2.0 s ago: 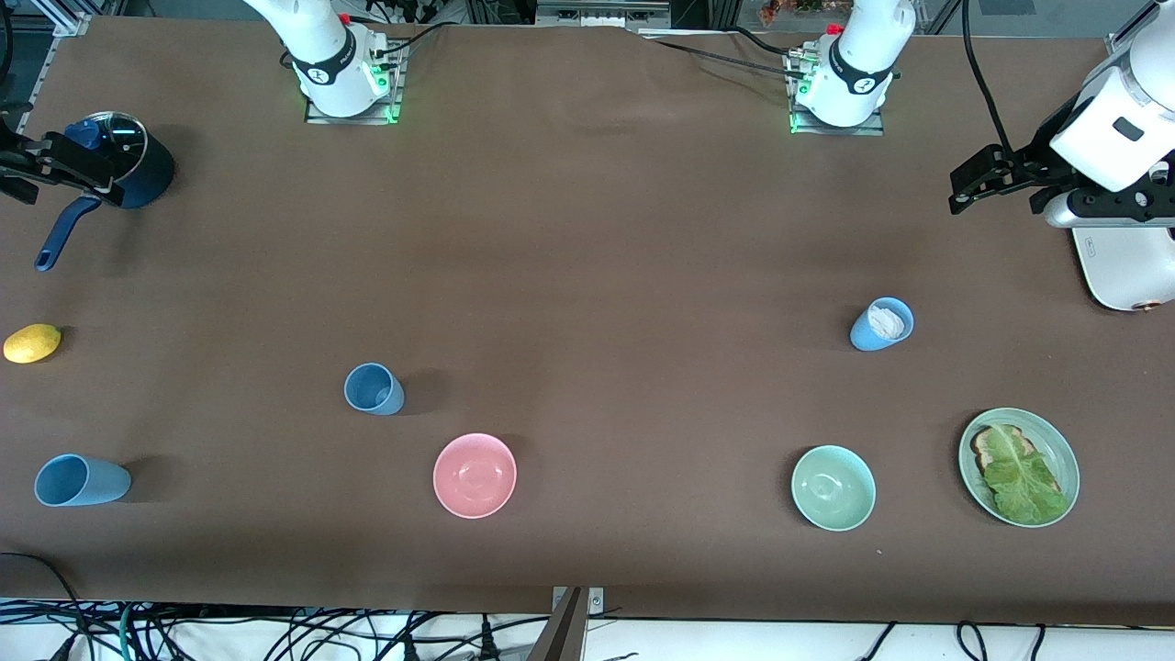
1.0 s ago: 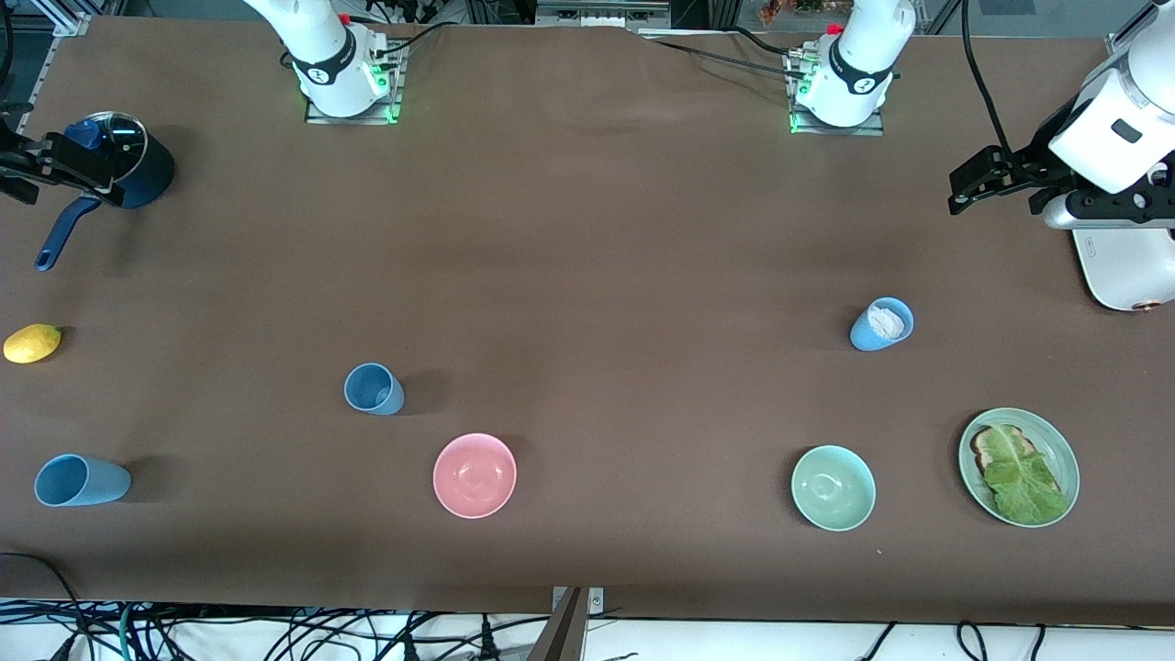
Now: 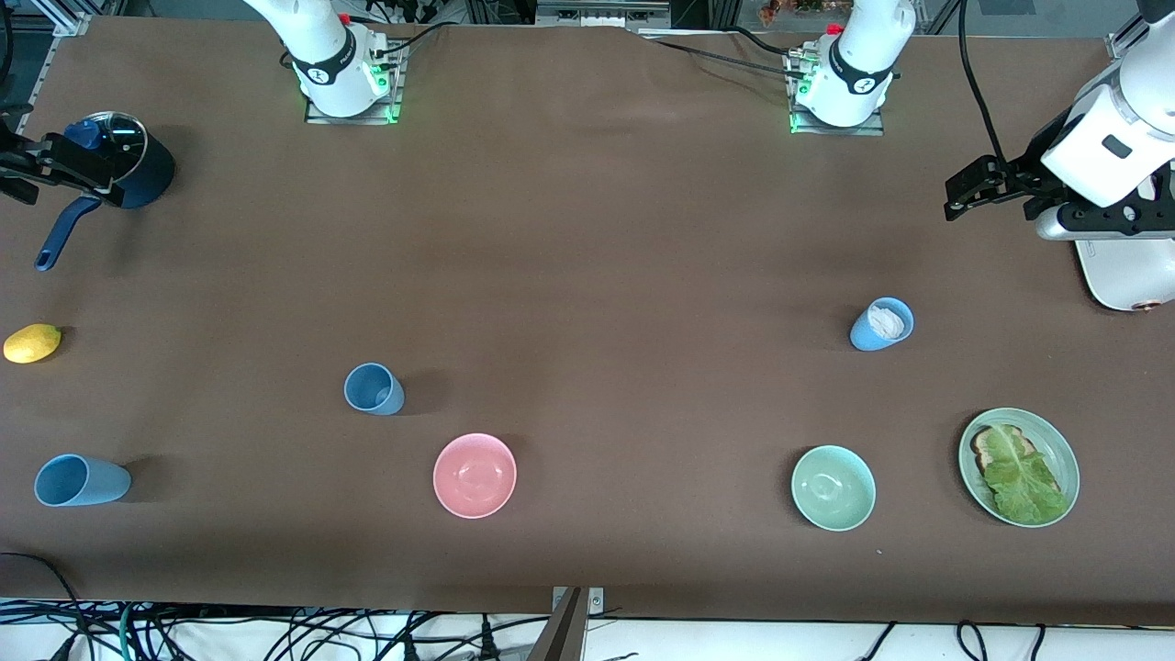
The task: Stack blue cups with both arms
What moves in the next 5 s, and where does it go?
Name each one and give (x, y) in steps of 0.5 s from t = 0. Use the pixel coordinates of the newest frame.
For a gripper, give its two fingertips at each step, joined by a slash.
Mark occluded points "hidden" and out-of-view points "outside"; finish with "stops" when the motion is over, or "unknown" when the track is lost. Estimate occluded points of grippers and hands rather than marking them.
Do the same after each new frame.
light blue cup with white inside: (881, 325) (881, 325) (881, 325) (881, 325) (881, 325) (862, 320) (823, 311) (783, 301) (734, 293) (671, 288) (632, 285)
robot's left gripper: (950, 212)/(1023, 211) (958, 218)/(1033, 220) (956, 259)/(1025, 265) (924, 302)/(982, 310) (891, 316)/(943, 326) (888, 325)/(913, 330) (892, 328)/(896, 329) (860, 320)/(863, 321) (720, 276)/(724, 276) (651, 273)/(654, 273) (648, 290)/(651, 291)
robot's right gripper: (37, 196)/(117, 198) (37, 197)/(116, 200) (38, 197)/(117, 200) (37, 198)/(117, 201) (37, 198)/(116, 201) (37, 198)/(116, 201) (37, 198)/(116, 201) (37, 198)/(116, 201) (38, 199)/(117, 202) (84, 240)/(155, 241) (155, 293)/(220, 292)

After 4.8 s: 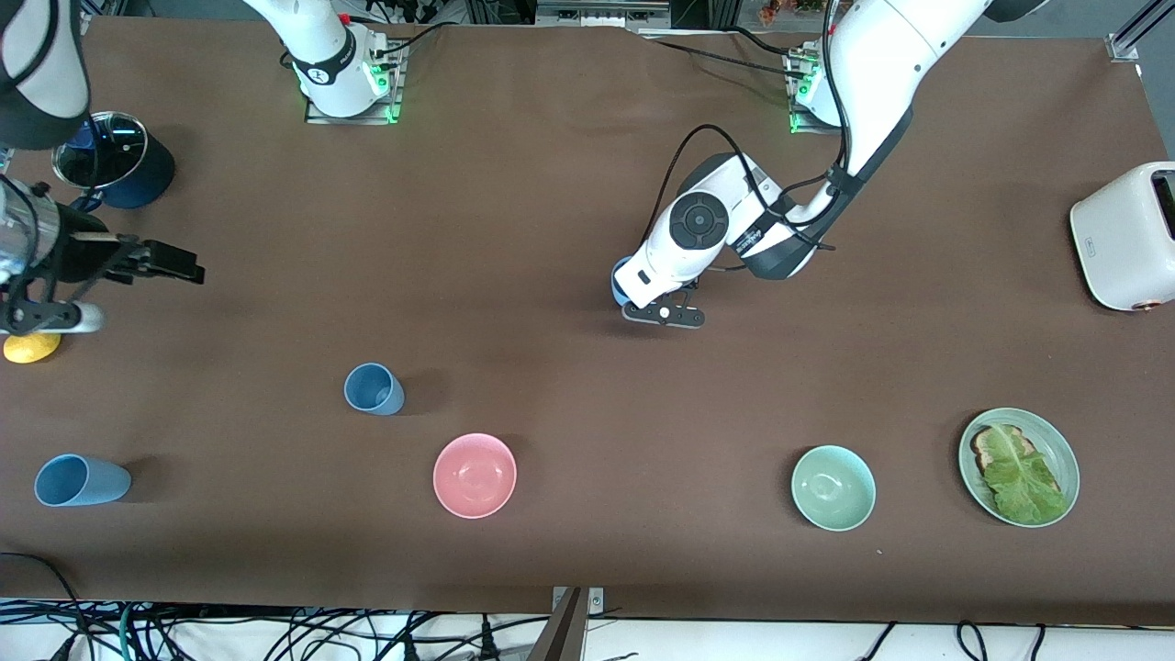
robot's left gripper: (651, 287)/(654, 287) (637, 291)/(659, 294) (630, 265)/(681, 272) (689, 232)/(752, 234) (816, 247)/(884, 259) (901, 218)/(975, 231) (933, 207)/(1007, 216) (942, 203)/(1015, 211) (943, 203)/(1017, 211) stops
robot's right gripper: (133, 277)/(198, 277) (185, 313)/(249, 310) (211, 350)/(273, 346) (281, 410)/(339, 403) (296, 429)/(351, 423) (322, 428)/(374, 422) (313, 428)/(367, 421) (314, 411)/(367, 405) (317, 405)/(369, 399) (341, 403)/(358, 401) (342, 394)/(345, 394)

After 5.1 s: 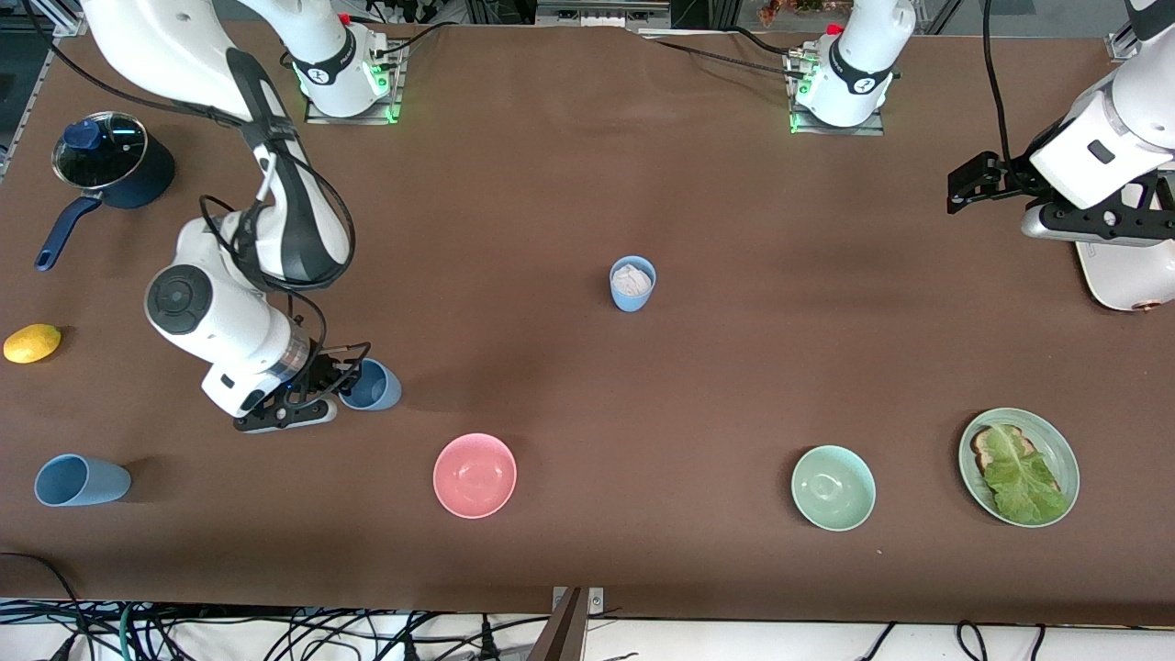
empty blue cup: (371, 384) (392, 359) (412, 333) (452, 314) (492, 295) (527, 278) (561, 263) (594, 247) (619, 247) (630, 253) (632, 259)
robot's right gripper: (339, 392)/(342, 391) (321, 361)/(324, 360) (373, 342)/(377, 341) (425, 315)/(428, 314) (461, 296)/(464, 297) (501, 269)/(504, 269) (545, 236)/(549, 236) (568, 236)/(571, 237) (595, 239)/(598, 239) (602, 245)/(605, 245) (607, 252)/(609, 253)

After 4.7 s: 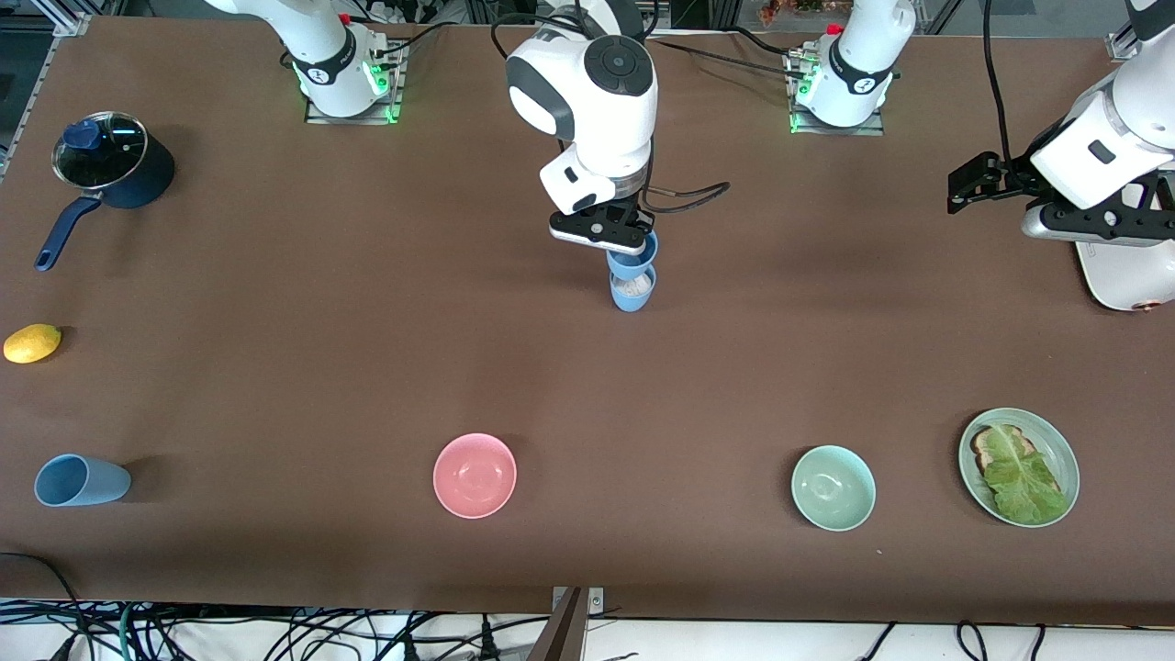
empty blue cup: (632, 255) (633, 263) (634, 269) (635, 275) (633, 288) (634, 288) (636, 284) stops
robot's right gripper: (604, 248)/(606, 248) (609, 255)/(612, 256) (606, 261)/(609, 262) (608, 270)/(611, 271) (607, 284)/(610, 284) (608, 284)/(611, 284) (611, 281)/(614, 282) (612, 275)/(617, 277) (599, 271)/(631, 279) (575, 269)/(629, 281) (499, 293)/(559, 303)

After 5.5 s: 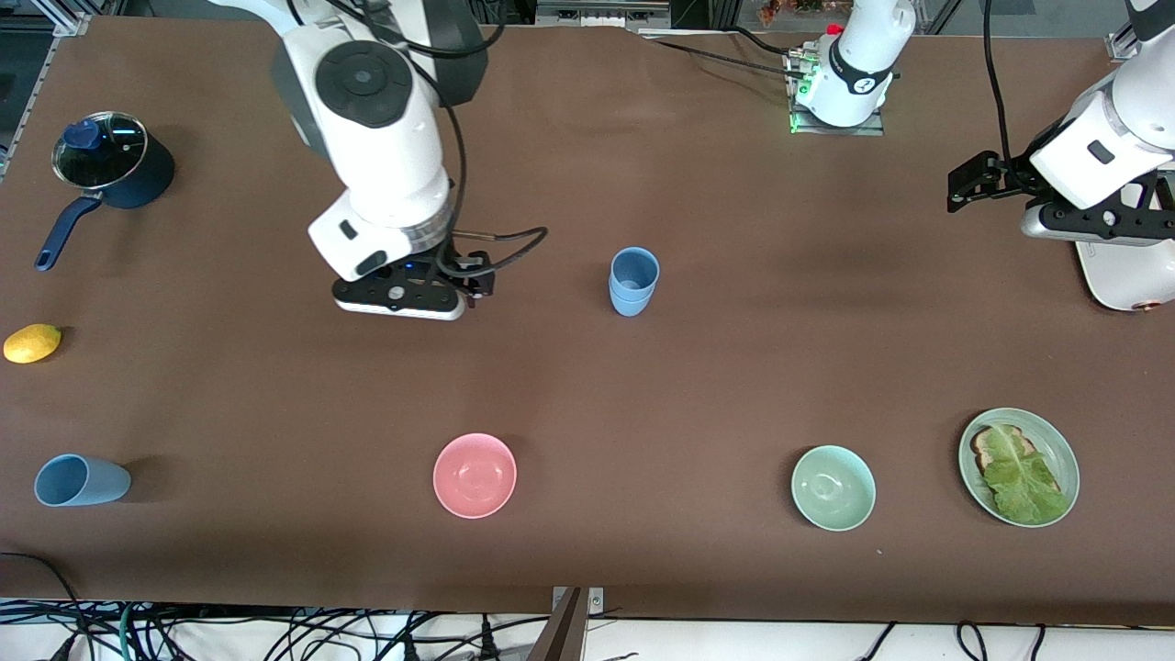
robot's right gripper: (397, 296)/(465, 303) (325, 296)/(397, 301) (173, 261)/(252, 270) (88, 243)/(171, 250) (5, 222)/(85, 227) outside/(77, 196) outside/(73, 192) outside/(69, 188) (3, 215)/(84, 219) (16, 228)/(96, 231) (15, 231)/(95, 234)

